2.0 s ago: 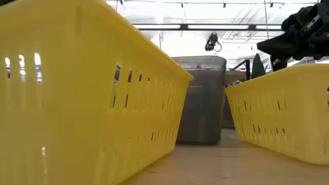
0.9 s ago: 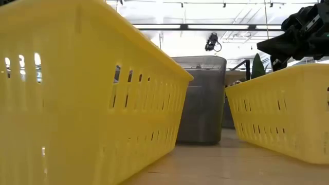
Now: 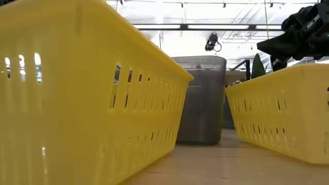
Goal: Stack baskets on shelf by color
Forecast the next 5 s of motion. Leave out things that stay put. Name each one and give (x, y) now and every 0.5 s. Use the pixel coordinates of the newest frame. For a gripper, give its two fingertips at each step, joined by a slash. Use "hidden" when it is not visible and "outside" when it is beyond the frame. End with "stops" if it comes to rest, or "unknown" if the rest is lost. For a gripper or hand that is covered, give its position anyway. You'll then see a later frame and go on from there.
translucent gray basket: (252, 104) (252, 104) (252, 104) (252, 104) (252, 104) (252, 104) (252, 104) (252, 104) (252, 104) (255, 96) (264, 78)
robot's right gripper: (255, 47)/(255, 47) (255, 47)/(255, 47) (257, 17)/(257, 18) (240, 14)/(240, 16) (226, 1)/(226, 2) (268, 37)/(268, 37) (322, 45)/(299, 60) (326, 87)/(296, 91) (315, 113)/(291, 112) (308, 124)/(304, 123) (321, 84)/(320, 84)

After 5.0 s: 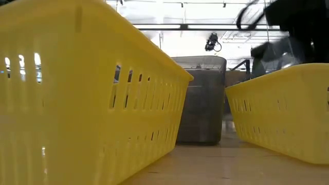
translucent gray basket: (264, 78) (256, 22) (224, 27) (218, 51) (217, 52) (218, 56) stops
robot's right gripper: (321, 84)/(320, 84) outside (228, 27)/(228, 27) (221, 56)/(221, 56) (220, 57)/(220, 58) (224, 54)/(222, 58) (220, 38)/(218, 42) (192, 4)/(192, 12) (199, 13)/(196, 23) (193, 66)/(188, 70) (185, 77)/(184, 79)

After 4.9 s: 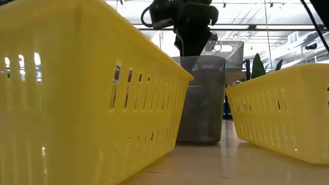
translucent gray basket: (193, 100) (193, 100) (196, 100) (190, 71) (178, 23) (184, 7) (201, 13) (215, 23) (222, 40) (223, 44) (223, 44)
yellow slotted basket: (85, 94) (85, 94) (85, 94) (83, 94) (79, 94) stops
yellow slotted basket: (293, 112) (293, 112) (297, 112) (305, 112) (315, 113) (319, 113) stops
robot's right gripper: (186, 73)/(184, 74) (195, 103)/(195, 101) (199, 111)/(199, 110) (201, 90)/(200, 90) (185, 32)/(185, 32) (198, 20)/(198, 20) (213, 27)/(213, 27) (221, 44)/(221, 44) (222, 48)/(222, 48) (221, 46)/(219, 47) (217, 48)/(216, 49)

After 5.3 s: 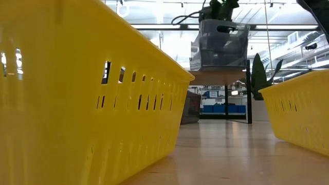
translucent gray basket: (223, 45) (221, 48) (220, 51) stops
robot's left gripper: (83, 31)/(77, 28) (83, 31)/(77, 28) (82, 31)/(77, 26) (86, 34)/(84, 24) (87, 28)/(87, 19) (105, 27)/(106, 17) outside outside outside outside outside
robot's right gripper: (215, 56)/(214, 56) (220, 58)/(218, 60) (218, 57)/(217, 57) (201, 23)/(203, 26) outside outside outside (154, 24)/(157, 31) (150, 56)/(156, 60) (156, 86)/(160, 84) (161, 102)/(164, 99)

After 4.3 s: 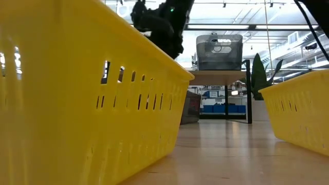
translucent gray basket: (176, 106) (180, 106) (184, 105) (187, 105) (187, 105) (191, 77) (197, 57) (202, 37) (207, 16) (214, 28) (219, 38)
robot's right gripper: (150, 73)/(156, 75) (158, 91)/(161, 88) (184, 95)/(184, 96) (174, 82)/(175, 85) (175, 112)/(177, 111) (204, 67)/(203, 67) outside outside (208, 16)/(208, 16) (222, 38)/(222, 38) (225, 36)/(223, 38)

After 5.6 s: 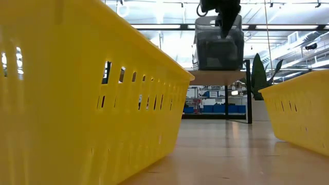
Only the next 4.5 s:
translucent gray basket: (218, 38) (217, 46) stops
black perforated basket: hidden hidden hidden hidden hidden hidden (114, 69) (140, 22) (147, 18) (138, 42)
robot's left gripper: outside outside (102, 3)/outside (106, 58)/(109, 48) (116, 93)/(128, 81) (112, 116)/(120, 111) (123, 77)/(124, 76) outside outside (140, 43)/(140, 42)
robot's right gripper: (224, 34)/(222, 39) (217, 17)/(216, 23) outside outside outside outside outside stops

